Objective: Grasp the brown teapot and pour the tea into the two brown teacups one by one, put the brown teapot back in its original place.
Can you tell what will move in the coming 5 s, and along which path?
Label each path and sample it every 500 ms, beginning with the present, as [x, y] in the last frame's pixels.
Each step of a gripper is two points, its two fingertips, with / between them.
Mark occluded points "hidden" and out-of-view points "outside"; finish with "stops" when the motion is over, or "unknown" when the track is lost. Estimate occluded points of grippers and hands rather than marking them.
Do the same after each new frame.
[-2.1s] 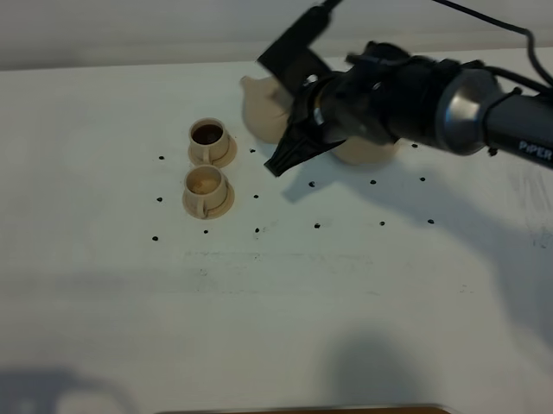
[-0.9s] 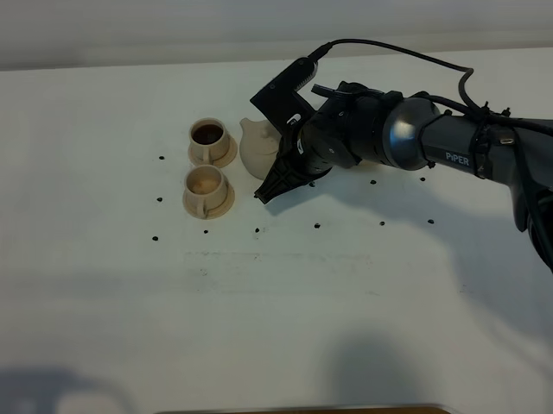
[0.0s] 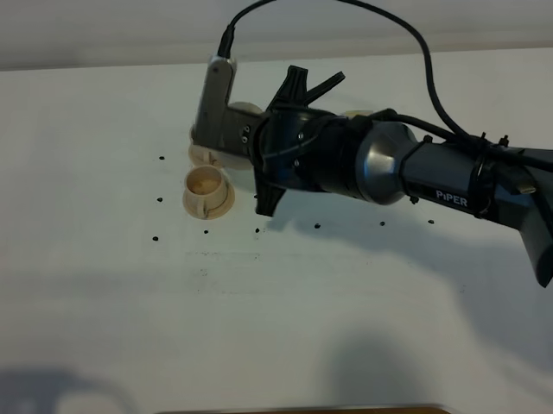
brown teapot: [241, 138] [244, 155] [241, 148] [242, 152] [237, 153] [237, 154] [237, 150] [237, 151] [235, 149] [234, 146] [232, 144]
black robot gripper: [269, 150]/[270, 140] [273, 163]/[273, 153] [271, 154]/[270, 144] [271, 157]/[270, 147] [267, 154]/[264, 143] [267, 154]/[264, 144] [267, 150]/[264, 140] [267, 151]/[263, 140] [265, 148]/[260, 138] [263, 145]/[259, 135] [262, 142]/[257, 132]

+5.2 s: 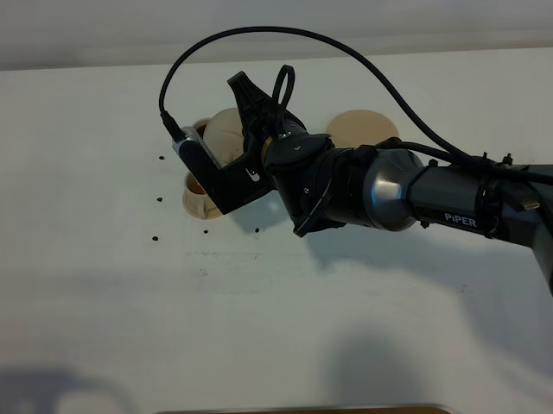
brown teapot: [232, 142] [232, 140] [232, 137] [232, 135] [234, 132] [235, 130] [235, 130] [235, 130] [236, 129] [233, 131] [231, 133]
black robot gripper: [262, 141]/[257, 131] [261, 138]/[256, 129] [261, 136]/[255, 127] [262, 133]/[256, 124] [263, 130]/[256, 122] [264, 129]/[257, 120] [264, 129]/[257, 120] [264, 128]/[258, 120] [264, 128]/[258, 119] [261, 130]/[255, 121] [259, 132]/[253, 123]

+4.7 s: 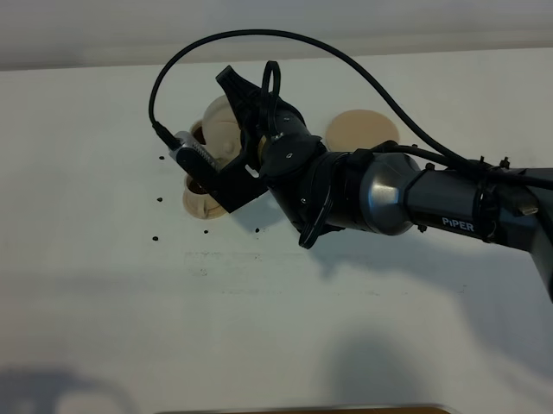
brown teapot: [231, 133] [231, 134] [230, 138] [232, 140] [238, 140] [263, 147] [268, 173] [256, 207] [269, 184] [304, 116] [335, 116]
black robot gripper: [259, 131]/[253, 122] [259, 132]/[253, 124] [260, 137]/[254, 128] [263, 142]/[259, 132] [269, 148]/[268, 137] [291, 162]/[295, 152] [293, 192]/[300, 183] [279, 227]/[286, 218] [292, 205]/[299, 197] [327, 139]/[335, 131] [355, 139]/[364, 133]

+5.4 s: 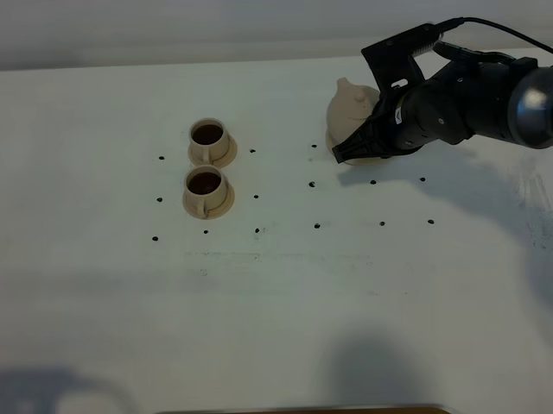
brown teapot: [357, 116] [362, 121] [360, 125] [359, 122] [362, 124] [365, 128] stops
black robot gripper: [375, 139]/[385, 134] [378, 144]/[388, 139] [377, 148]/[386, 143] [375, 145]/[385, 139] [377, 146]/[387, 141] [378, 148]/[389, 142] [371, 151]/[396, 139] [372, 140]/[408, 125] [412, 122]/[449, 112] [458, 113]/[498, 110] outside

